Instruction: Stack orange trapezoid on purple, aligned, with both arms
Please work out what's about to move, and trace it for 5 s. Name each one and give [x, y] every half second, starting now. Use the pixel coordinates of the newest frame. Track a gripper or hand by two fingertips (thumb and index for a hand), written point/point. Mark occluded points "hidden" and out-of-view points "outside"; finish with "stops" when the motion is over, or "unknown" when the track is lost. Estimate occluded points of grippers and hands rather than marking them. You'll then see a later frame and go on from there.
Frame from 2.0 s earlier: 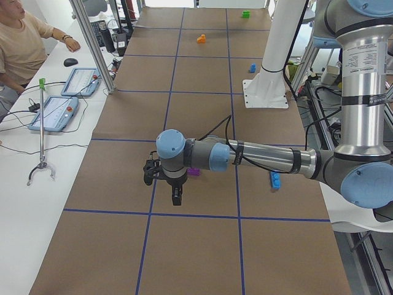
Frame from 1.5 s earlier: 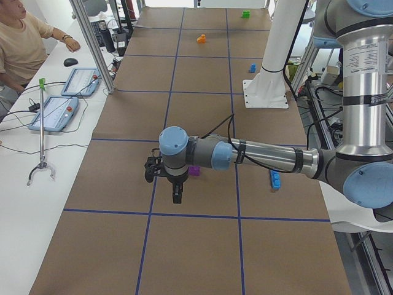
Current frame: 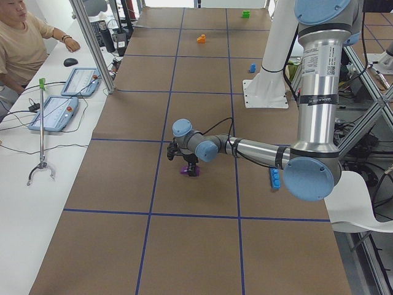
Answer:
purple trapezoid block: [190, 171] [187, 152] [185, 133] [188, 116] [192, 98] [194, 87] [192, 89] stops
hand on the left: [26, 90]/[23, 95] [26, 90]/[23, 95] [26, 90]/[23, 95] [26, 90]/[23, 95] [26, 90]/[23, 95] [26, 90]/[23, 95] [26, 90]/[23, 95] [27, 88]/[25, 92] [33, 74]/[34, 78] [40, 59]/[42, 64] [45, 52]/[49, 57]
hand on the right: [69, 50]/[75, 51] [69, 50]/[75, 51] [69, 50]/[75, 51] [69, 50]/[75, 51] [69, 50]/[75, 51] [69, 50]/[75, 51] [69, 50]/[75, 51] [70, 49]/[75, 50] [71, 42]/[76, 42] [72, 36]/[78, 34] [73, 29]/[78, 27]
robot's left gripper: [194, 176]/[197, 162] [198, 172]/[198, 167] [193, 135]/[194, 130] [201, 102]/[202, 97] [202, 90]/[202, 86] [199, 91]/[200, 88] [196, 92]/[196, 89] [196, 93]/[197, 90] [196, 94]/[197, 89] [194, 88]/[194, 79] [192, 78]/[192, 68]
robot's right gripper: [200, 7]/[199, 2] [200, 7]/[199, 3] [198, 8]/[198, 3] [199, 9]/[199, 5] [202, 11]/[201, 8] [202, 12]/[201, 9] [202, 12]/[201, 9] [202, 12]/[201, 9] [202, 12]/[201, 9] [202, 14]/[201, 11] [199, 23]/[199, 19]

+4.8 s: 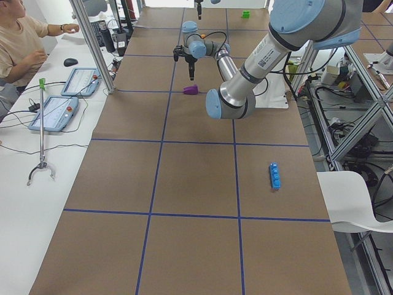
hand on the left: [44, 51]/[47, 56] [48, 54]/[51, 59] [52, 57]/[54, 61] stops
hand on the right: [73, 32]/[79, 30] [74, 26]/[78, 23] [74, 20]/[76, 15] [71, 18]/[65, 7] [64, 24]/[62, 14] [56, 30]/[58, 22] [52, 32]/[55, 25] [50, 31]/[53, 23] [50, 31]/[54, 23] [51, 29]/[54, 21] [55, 27]/[53, 16]
robot's left gripper: [192, 81]/[193, 71] [192, 77]/[192, 67] [192, 77]/[192, 67] [193, 78]/[192, 68] [193, 80]/[192, 70] [193, 80]/[193, 70] [193, 80]/[192, 70] [193, 82]/[193, 72] [194, 100]/[195, 89] [192, 114]/[195, 103] [192, 115]/[195, 104]
robot's right gripper: [200, 18]/[199, 15] [198, 28]/[198, 23] [200, 35]/[199, 29] [202, 38]/[201, 32] [204, 40]/[202, 34] [204, 41]/[203, 36] [201, 40]/[201, 38] [194, 42]/[194, 40] [194, 60]/[195, 58] [198, 76]/[199, 73] [197, 83]/[198, 80]

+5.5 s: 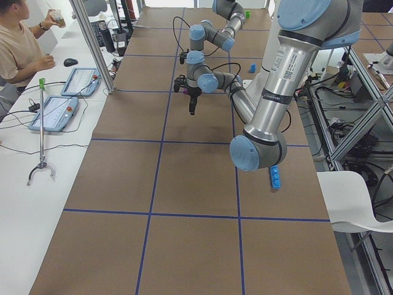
hand on the left: [51, 56]/[54, 61] [51, 56]/[54, 61] [51, 56]/[54, 61] [52, 57]/[55, 61] [53, 51]/[56, 55] [54, 47]/[58, 51] [58, 51]/[62, 55] [62, 55]/[66, 58] [65, 57]/[69, 61] stops
hand on the right: [58, 24]/[53, 11] [63, 22]/[58, 10] [69, 19]/[63, 9] [74, 17]/[69, 9] [69, 28]/[70, 25] [65, 39]/[71, 39] [68, 40]/[74, 40] [71, 41]/[77, 40] [72, 42]/[79, 41] [72, 43]/[79, 43] [72, 44]/[79, 45]

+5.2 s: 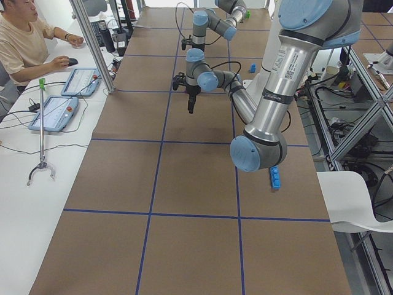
hand on the right: [72, 45]/[79, 46] [74, 46]/[81, 46] [75, 47]/[82, 47] [74, 47]/[80, 48] [72, 46]/[79, 47] [72, 46]/[78, 47] [72, 46]/[78, 48] [72, 45]/[79, 47] [72, 45]/[79, 47] [70, 43]/[76, 44] [63, 36]/[68, 36]
robot's left gripper: [191, 113]/[194, 102] [176, 129]/[180, 116] [164, 164]/[170, 148] [168, 193]/[174, 172] [168, 198]/[173, 177] [166, 201]/[170, 180] [162, 200]/[166, 179] [162, 199]/[166, 178] [162, 199]/[166, 178] [159, 197]/[164, 176] [158, 196]/[164, 175]
robot's right gripper: [196, 72]/[197, 65] [193, 44]/[193, 38] [190, 19]/[189, 13] [193, 6]/[193, 0] stops

